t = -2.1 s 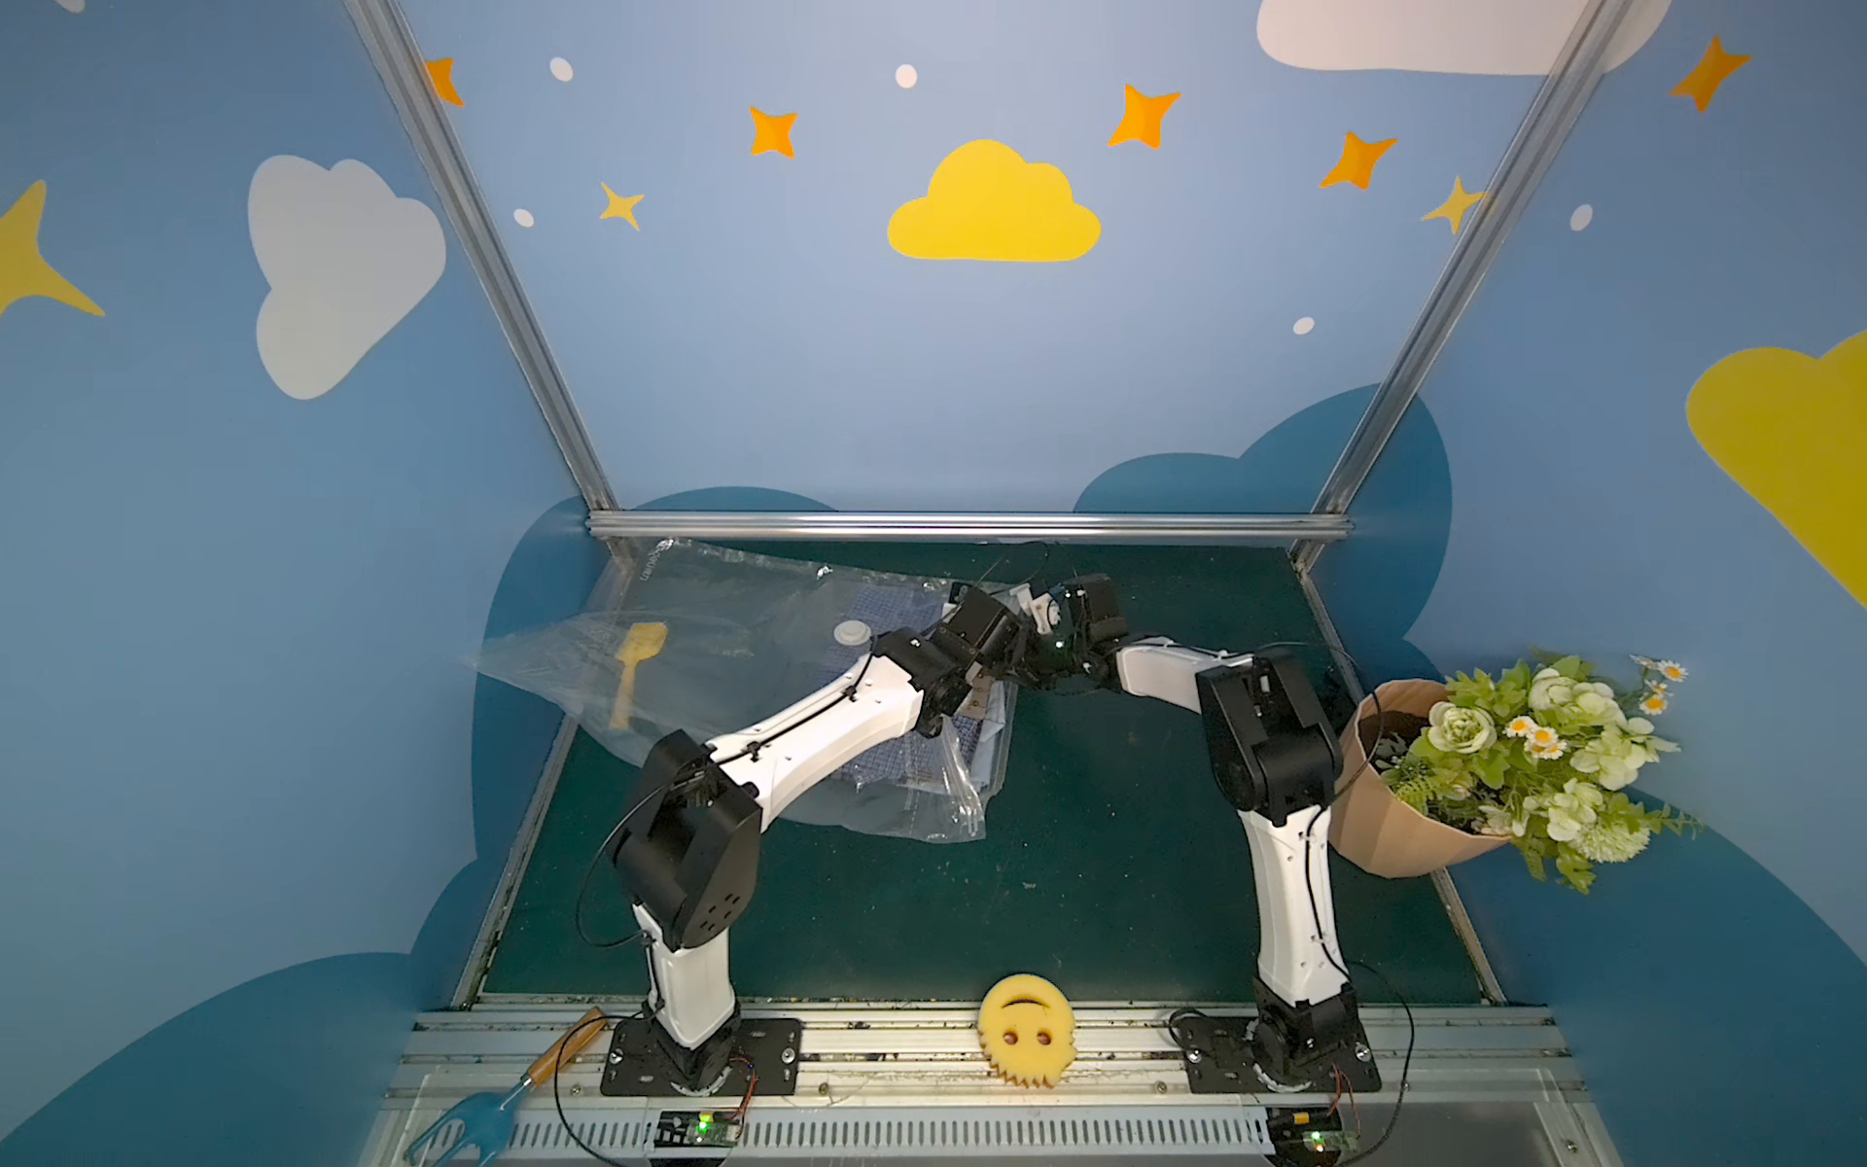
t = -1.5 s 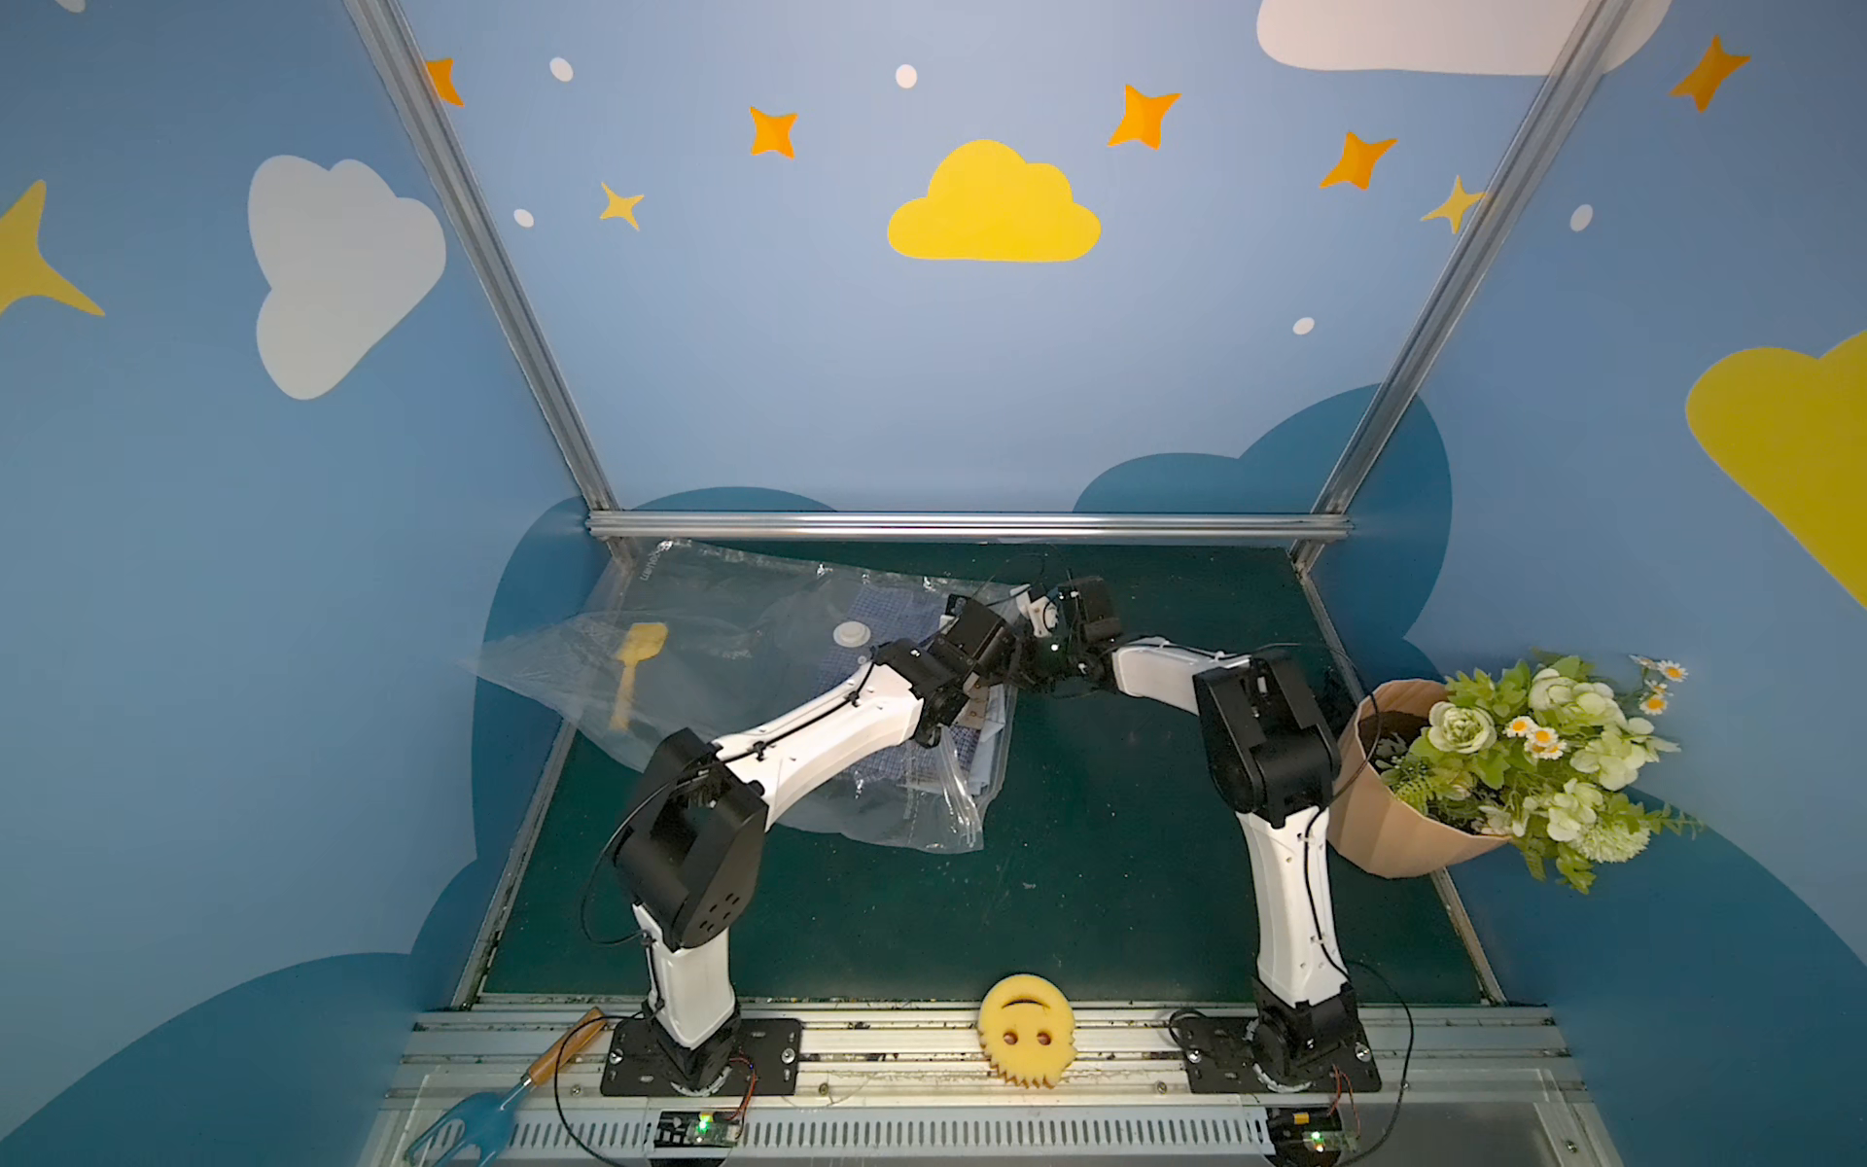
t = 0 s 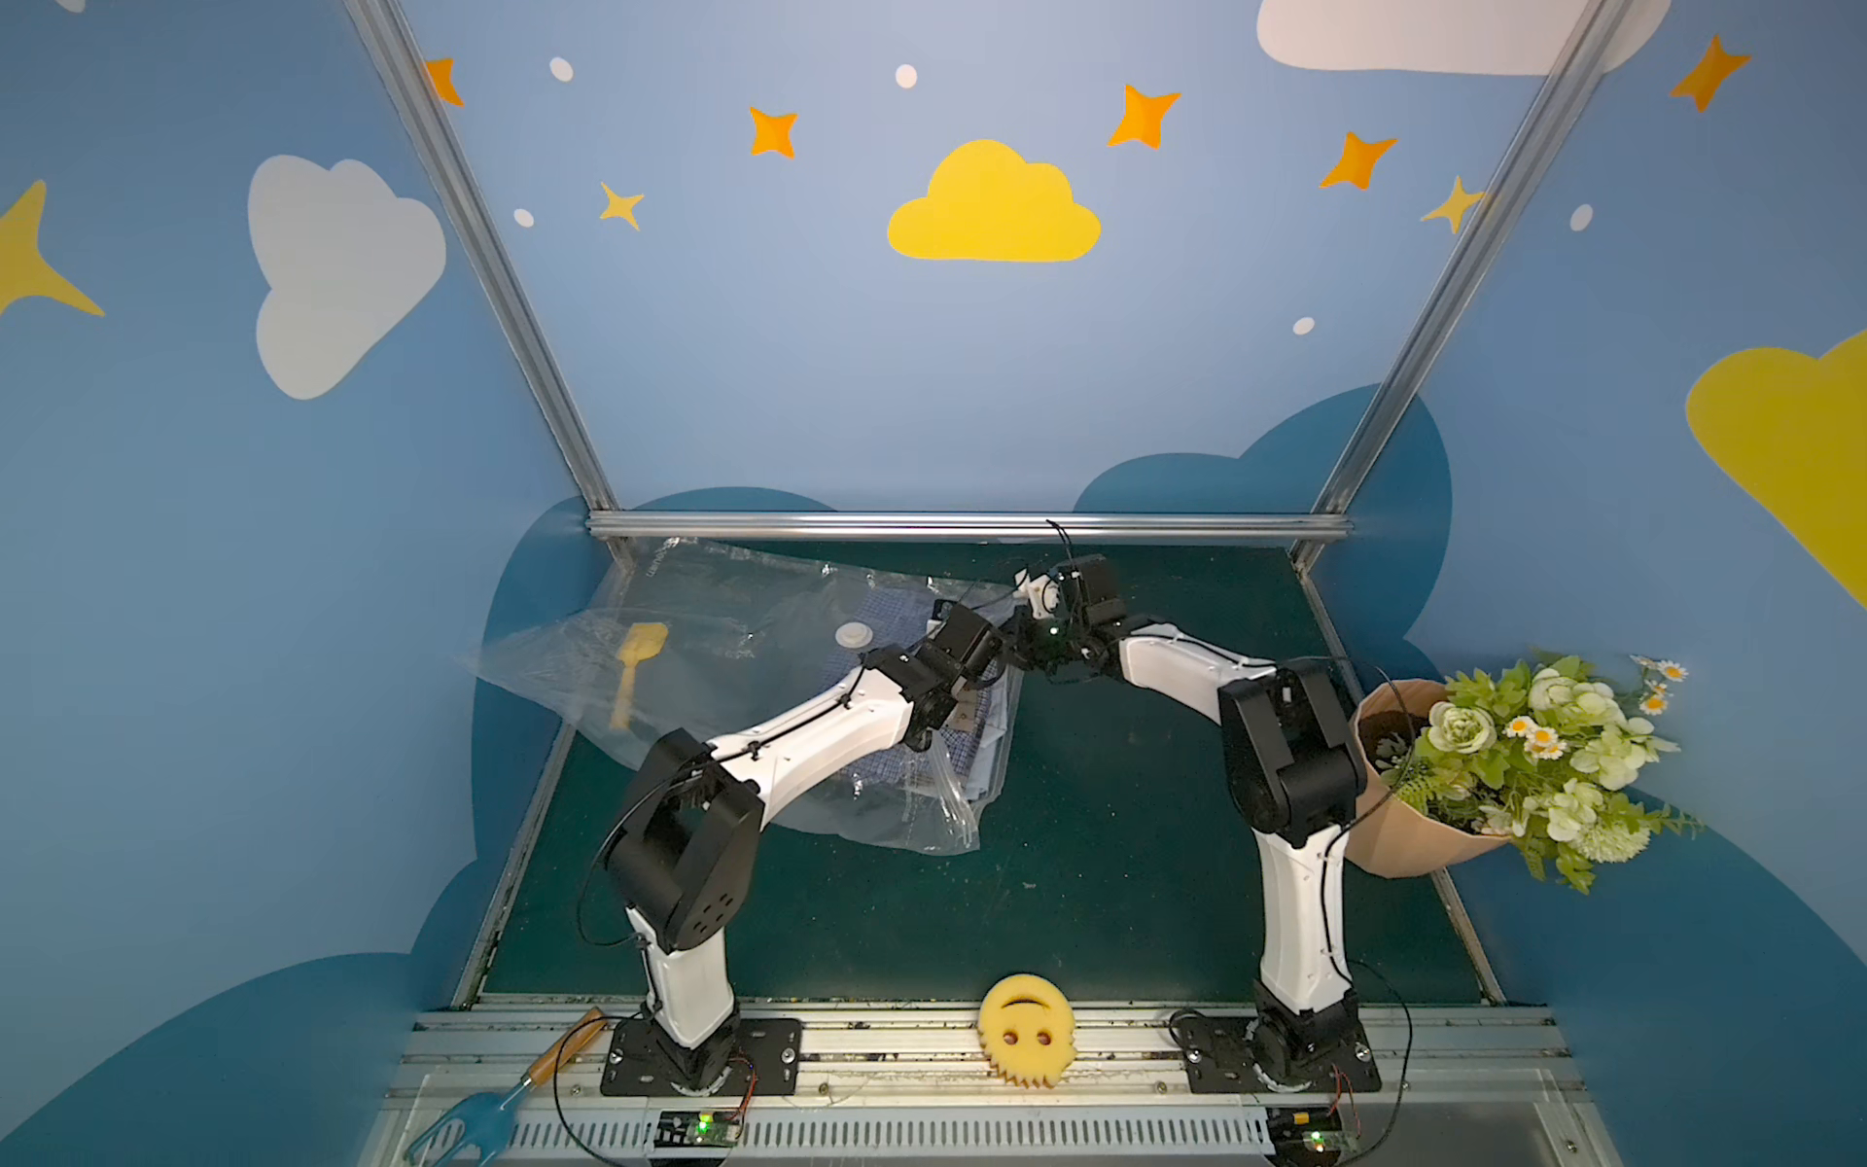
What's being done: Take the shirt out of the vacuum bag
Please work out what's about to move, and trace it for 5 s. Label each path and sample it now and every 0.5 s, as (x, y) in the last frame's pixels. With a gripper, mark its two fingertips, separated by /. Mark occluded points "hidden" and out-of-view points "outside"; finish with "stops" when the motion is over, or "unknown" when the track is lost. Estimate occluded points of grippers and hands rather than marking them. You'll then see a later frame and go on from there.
dark blue checked shirt: (925, 689) (939, 691) (936, 691) (919, 686) (925, 686) (933, 686) (983, 683) (1091, 683) (1124, 673) (1136, 667) (1138, 665)
robot's left gripper: (938, 695)/(938, 695) (912, 686)/(953, 694) (800, 636)/(846, 625) (770, 673)/(791, 659) (790, 673)/(798, 668) stops
robot's right gripper: (980, 645)/(980, 645) (1016, 652)/(1016, 652) (1008, 645)/(1008, 645) (987, 633)/(987, 633) (990, 635)/(990, 635) (1011, 627)/(1011, 627) (1065, 632)/(1065, 632) (1151, 632)/(1151, 632) (1192, 629)/(1192, 629) (1194, 619)/(1195, 619) (1184, 616)/(1207, 628)

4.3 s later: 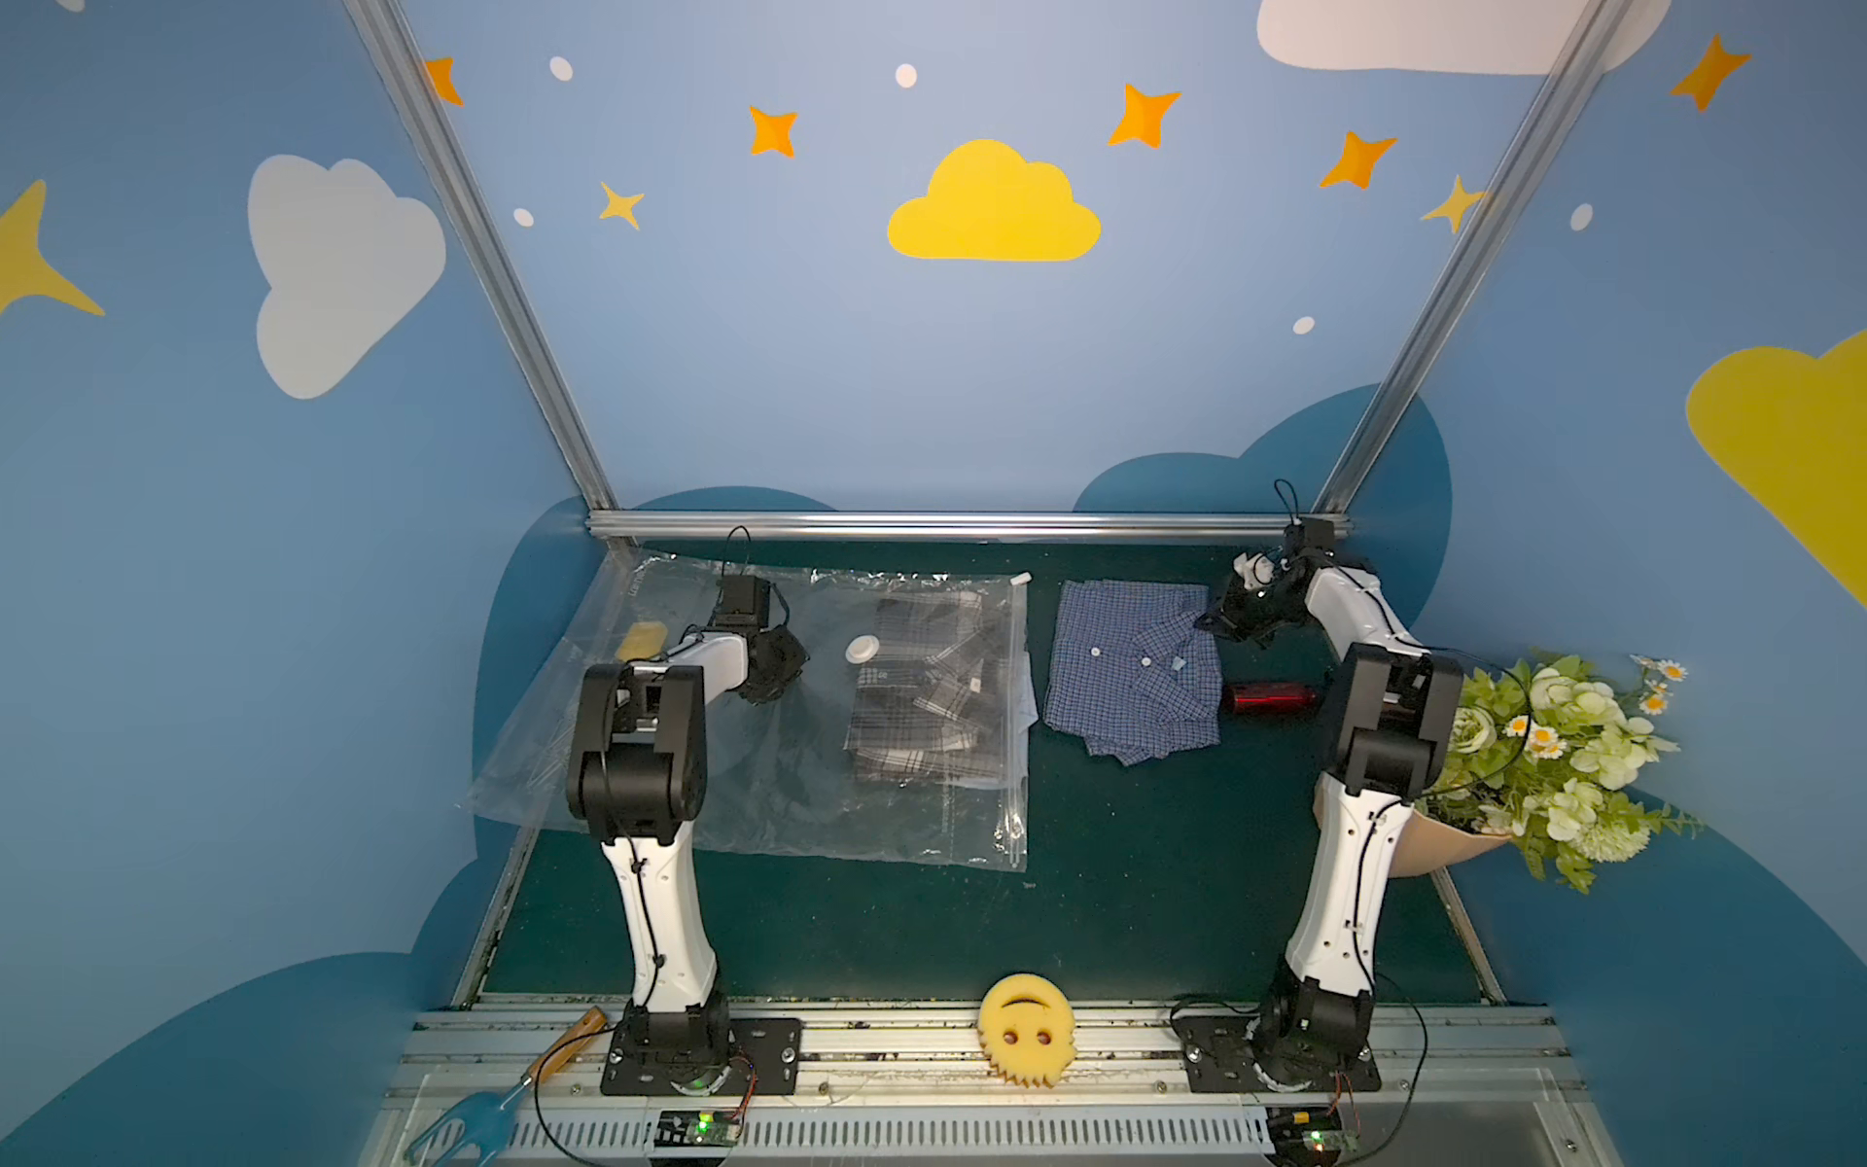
robot's left gripper: (792, 671)/(796, 668) (792, 671)/(796, 668) (793, 671)/(797, 668) (793, 670)/(798, 667) (817, 660)/(856, 643) (962, 657)/(1019, 665) (978, 675)/(1024, 702) (980, 695)/(1011, 718) (983, 698)/(988, 701) (973, 680)/(973, 680) (969, 673)/(969, 674)
robot's right gripper: (1195, 624)/(1195, 624) (1191, 617)/(1204, 625) (1174, 589)/(1211, 597) (1143, 653)/(1172, 662) (1139, 643)/(1167, 651) (1147, 611)/(1181, 627) (1137, 640)/(1165, 663) (1123, 638)/(1147, 660) (1083, 645)/(1101, 660) (1009, 649)/(1023, 661) (1003, 651)/(1017, 663)

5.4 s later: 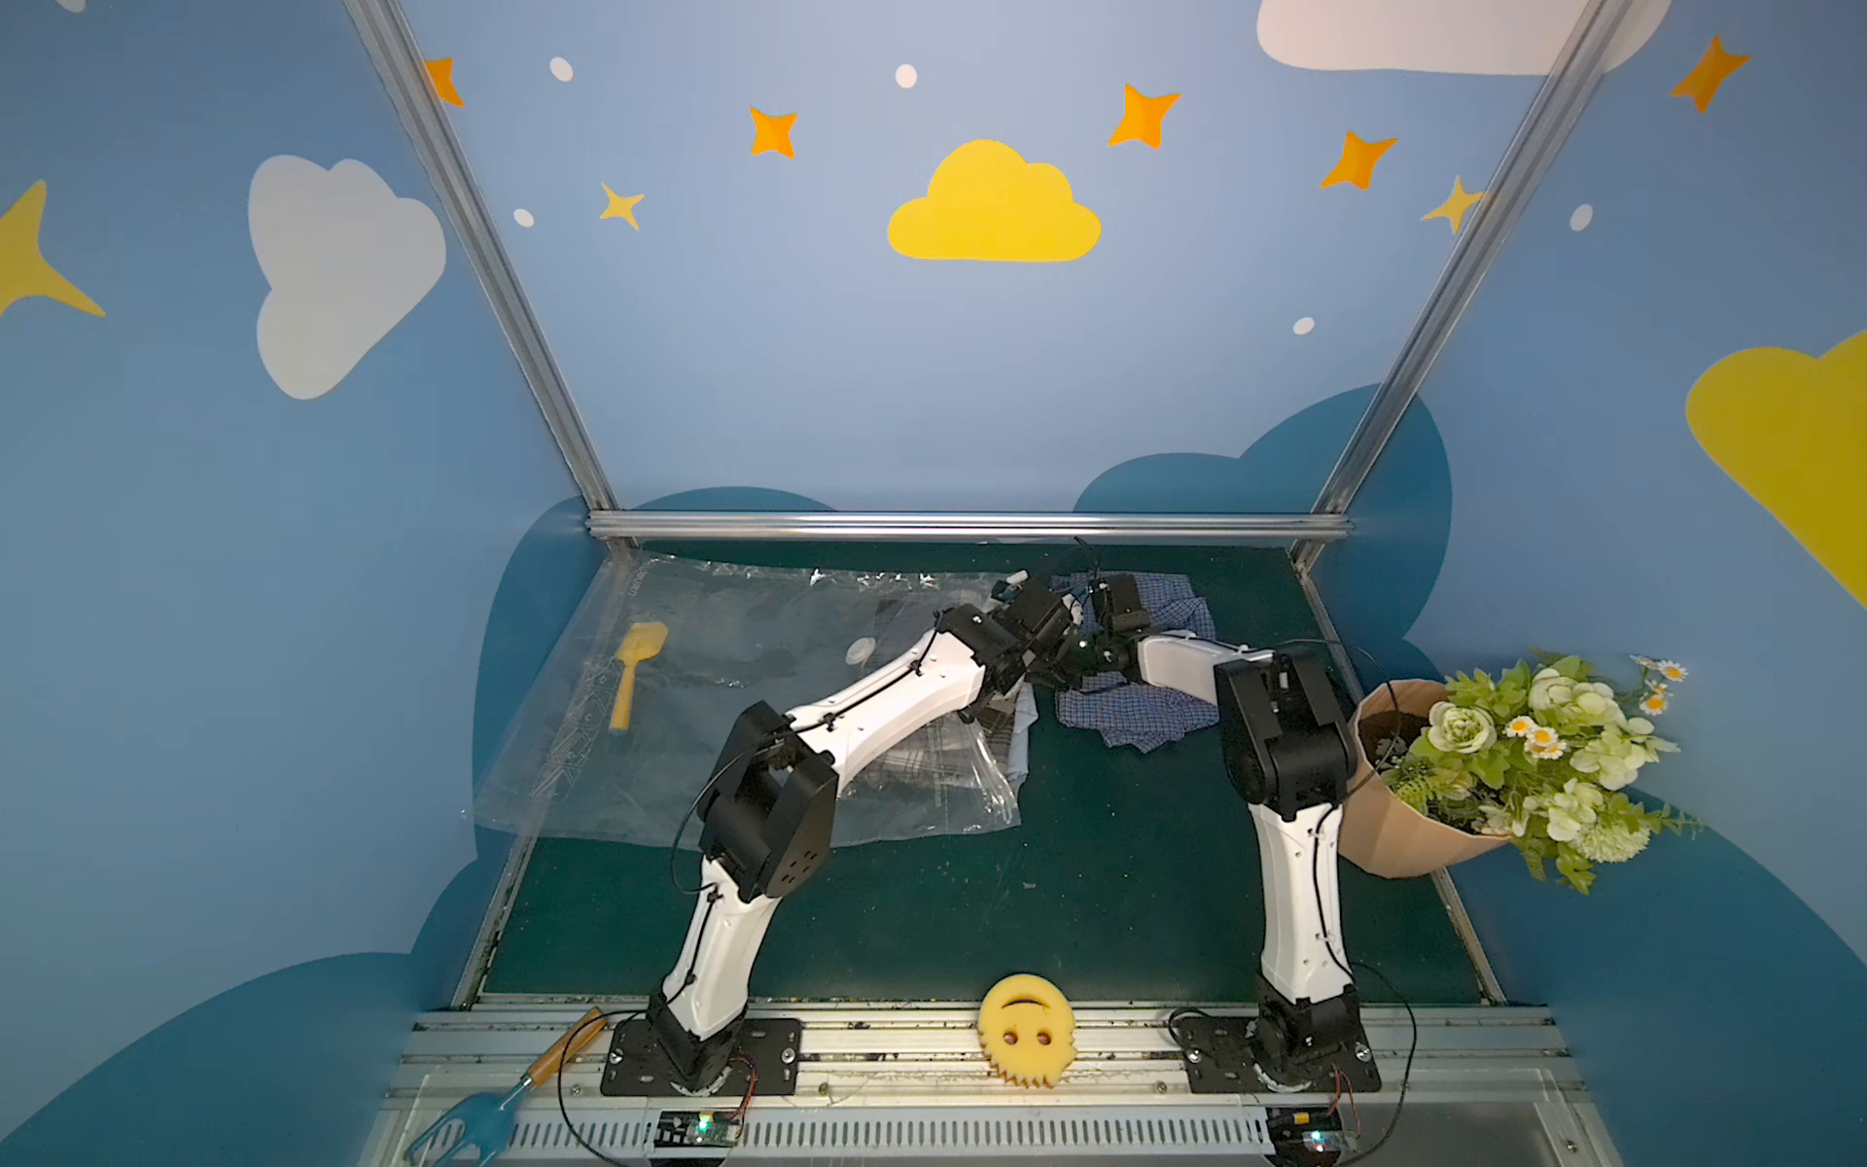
grey plaid shirt: (928, 689) (929, 689) (930, 689) (936, 686) (960, 686) (1015, 683) (1074, 686) (1091, 692) (1108, 698) stops
robot's left gripper: (969, 675)/(969, 675) (967, 681)/(967, 681) (961, 686)/(961, 686) (952, 686)/(952, 686) (945, 691)/(945, 691) (948, 691)/(948, 691) (942, 691)/(961, 697) (984, 671)/(1028, 688) (1024, 720)/(1060, 732) (1026, 735)/(1057, 742) (1032, 743)/(1054, 748)
robot's right gripper: (996, 657)/(1014, 670) (993, 665)/(1003, 671) (1000, 666)/(1001, 666) (1004, 644)/(1004, 644) (1023, 635)/(1023, 635) (1071, 635)/(1071, 635) (1140, 643)/(1140, 644) (1182, 663)/(1182, 663) stops

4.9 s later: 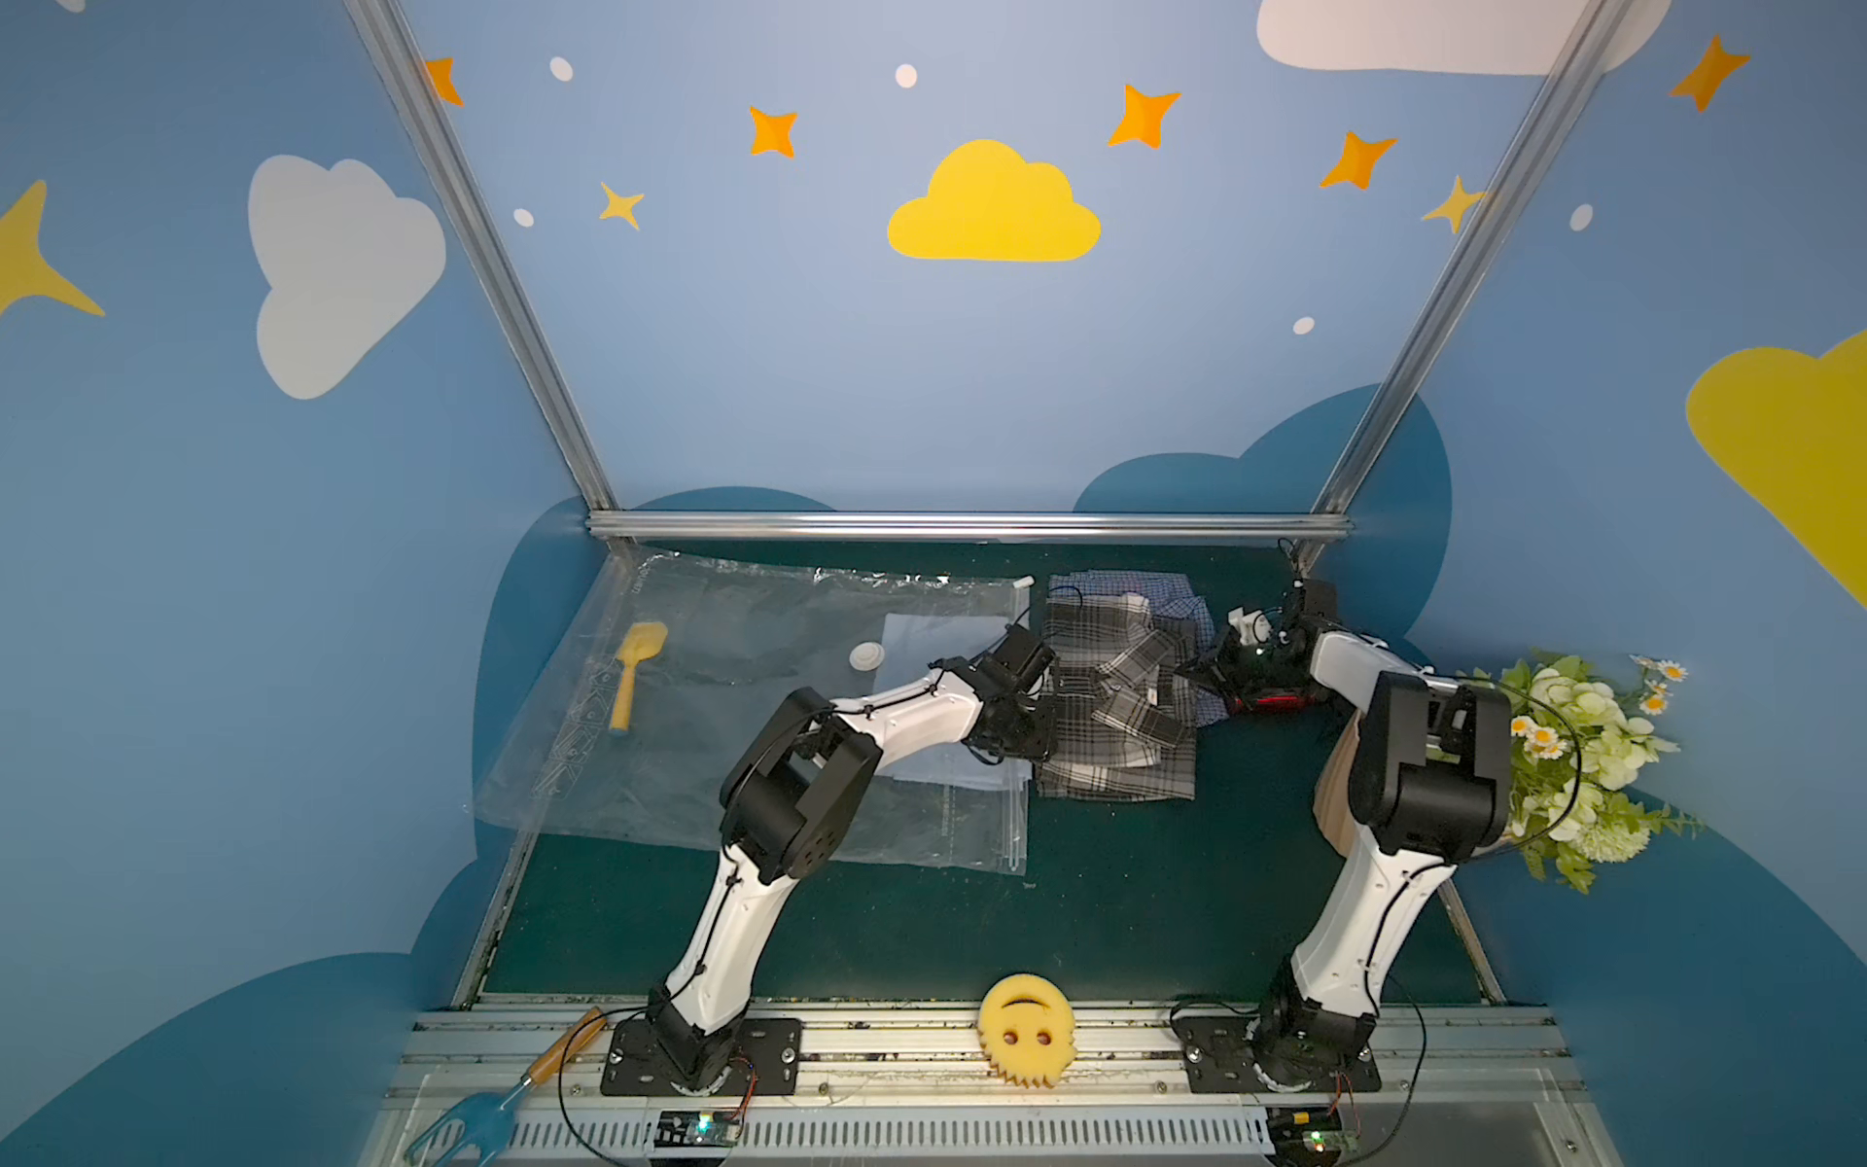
grey plaid shirt: (1114, 700) (1124, 680) (1134, 659) (1141, 631) stops
robot's left gripper: (1031, 743)/(1055, 748) (1045, 737)/(1049, 738) (1064, 705)/(1066, 705) (1094, 657)/(1096, 657) (1079, 657)/(1082, 657) (1087, 682)/(1089, 683) (1065, 676)/(1095, 681) (1049, 636)/(1082, 643) (995, 684)/(1031, 688) (992, 690)/(1039, 699) (984, 708)/(1032, 725)
robot's right gripper: (1176, 672)/(1177, 672) (1175, 672)/(1175, 672) (1180, 644)/(1180, 644) (1192, 588)/(1192, 588) (1190, 597)/(1190, 597) (1192, 598)/(1192, 598) (1191, 589)/(1208, 608) (1171, 563)/(1185, 576) (1169, 599)/(1182, 611) (1175, 564)/(1191, 575) (1128, 657)/(1147, 671)

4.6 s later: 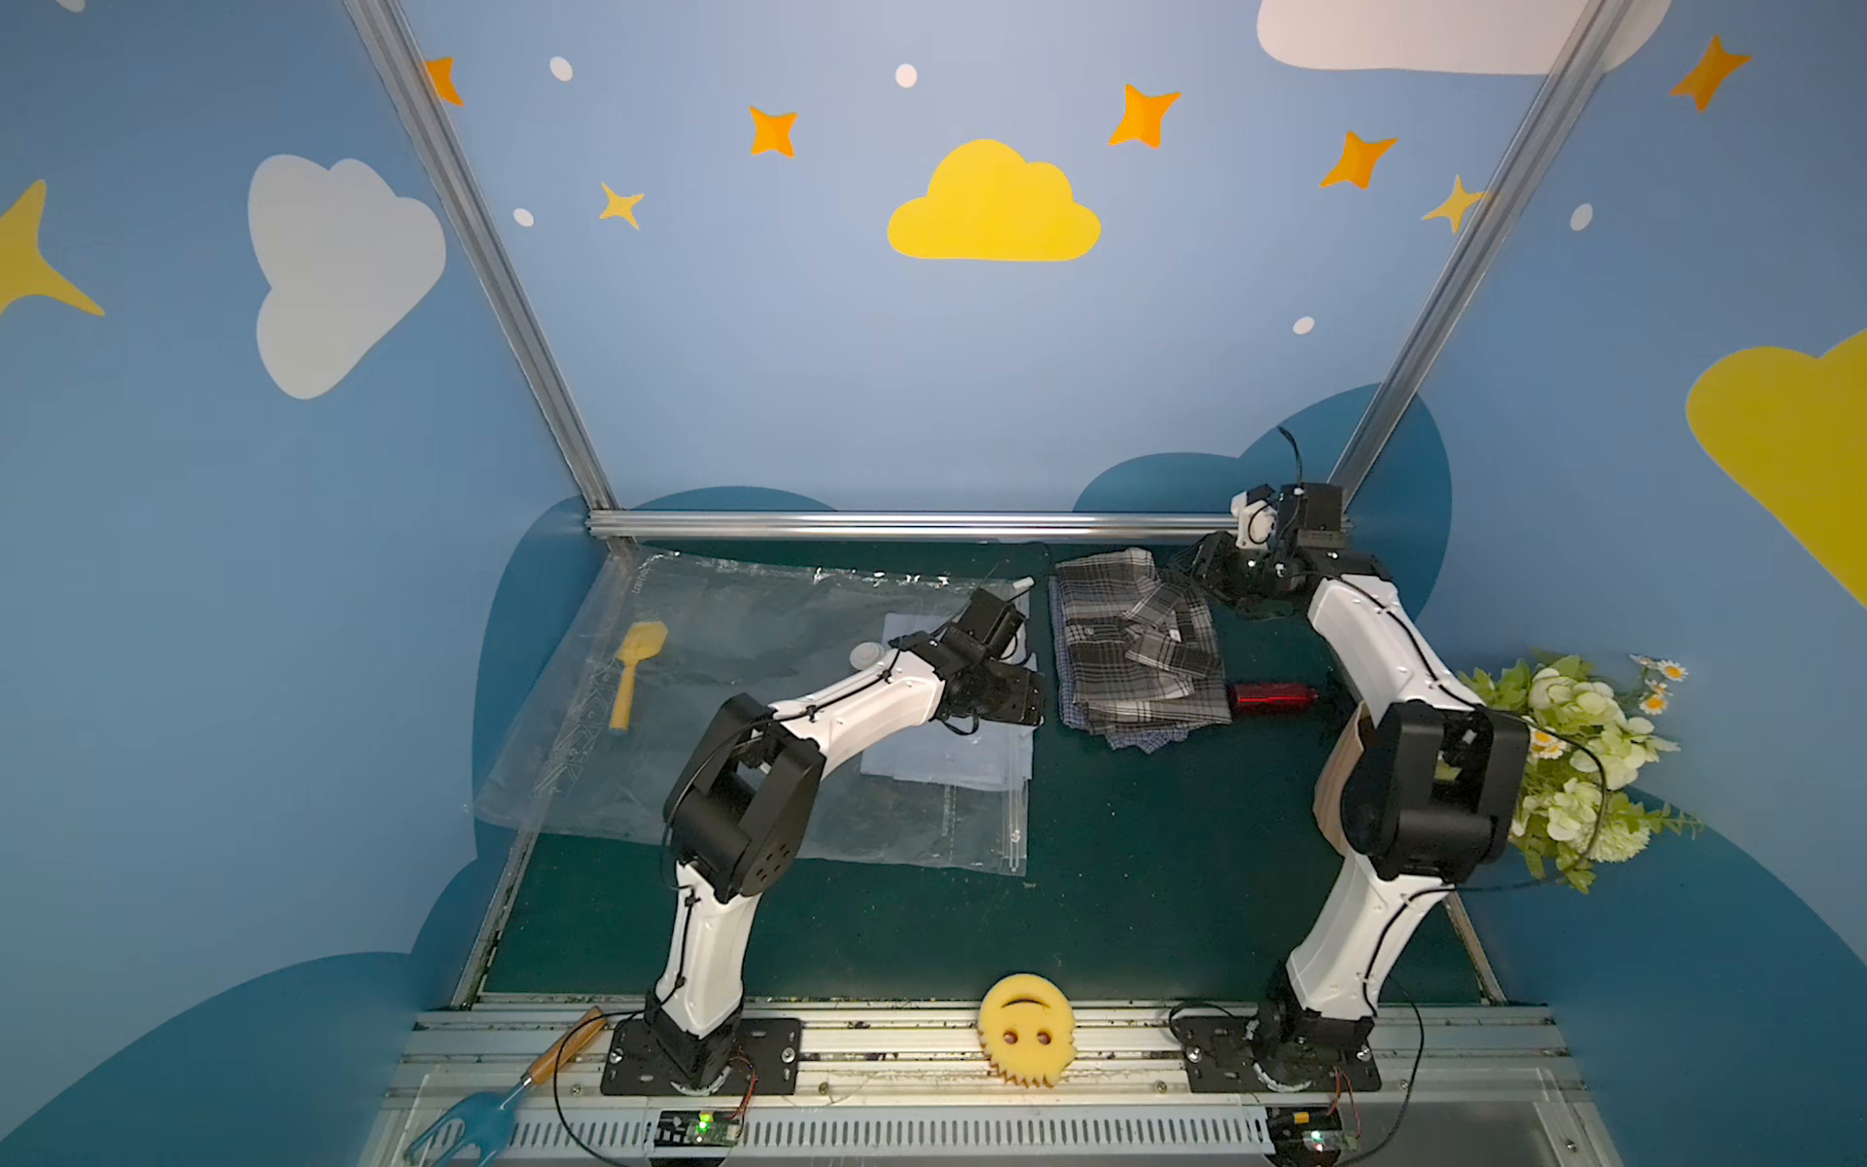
robot's left gripper: (996, 696)/(1043, 706) (985, 717)/(1033, 736) (982, 744)/(1019, 766) (991, 747)/(997, 750) (987, 733)/(987, 733) (982, 698)/(982, 698) (986, 698)/(986, 698) (972, 703)/(991, 710) (898, 646)/(949, 647) (851, 690)/(886, 682) (849, 687)/(865, 681)
robot's right gripper: (1172, 565)/(1191, 577) (1124, 668)/(1143, 683) (1102, 670)/(1116, 684) (1075, 675)/(1091, 690) (1041, 643)/(1056, 655) (1023, 643)/(1039, 654) (1013, 651)/(1023, 658) (1020, 658)/(1020, 658) (1031, 645)/(1031, 645) (1043, 647)/(1043, 647) (1018, 653)/(1018, 653)

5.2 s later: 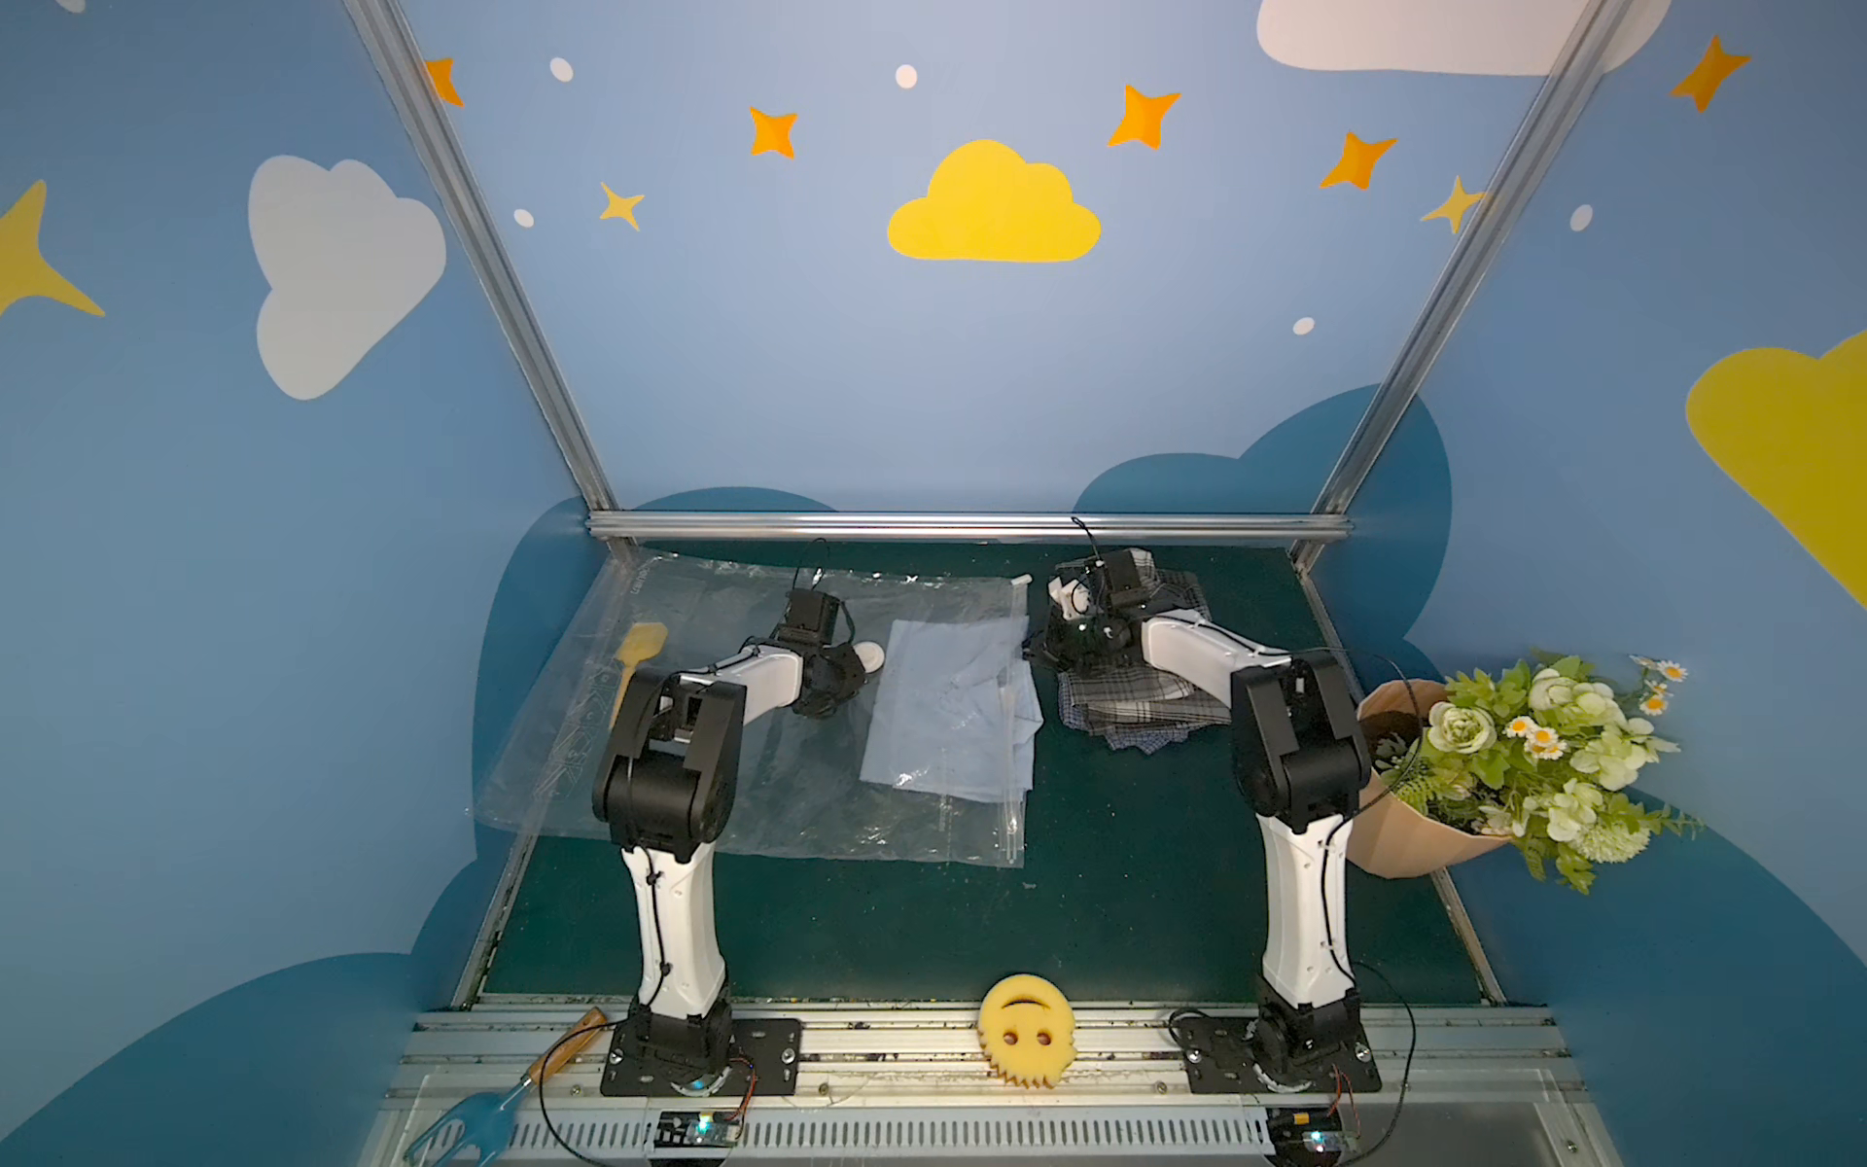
light blue shirt: (954, 706) (1000, 717) (1054, 730) (1069, 732) (1063, 732) (1083, 723) (1120, 719) (1139, 728) stops
robot's left gripper: (849, 686)/(853, 684) (848, 684)/(848, 684) (846, 684)/(846, 684) (911, 642)/(931, 638) (933, 653)/(954, 649) (933, 659)/(959, 655) (1007, 651)/(1046, 654) (1047, 706)/(1083, 710) (1045, 726)/(1078, 728) (1052, 736)/(1078, 737) (1063, 735)/(1072, 736)
robot's right gripper: (1016, 652)/(1017, 652) (1076, 643)/(1076, 643) (1147, 691)/(1147, 691) (1149, 685)/(1168, 706) (1136, 691)/(1148, 704) (1141, 689)/(1142, 689) (1190, 665)/(1191, 666) (1223, 680)/(1223, 680) stops

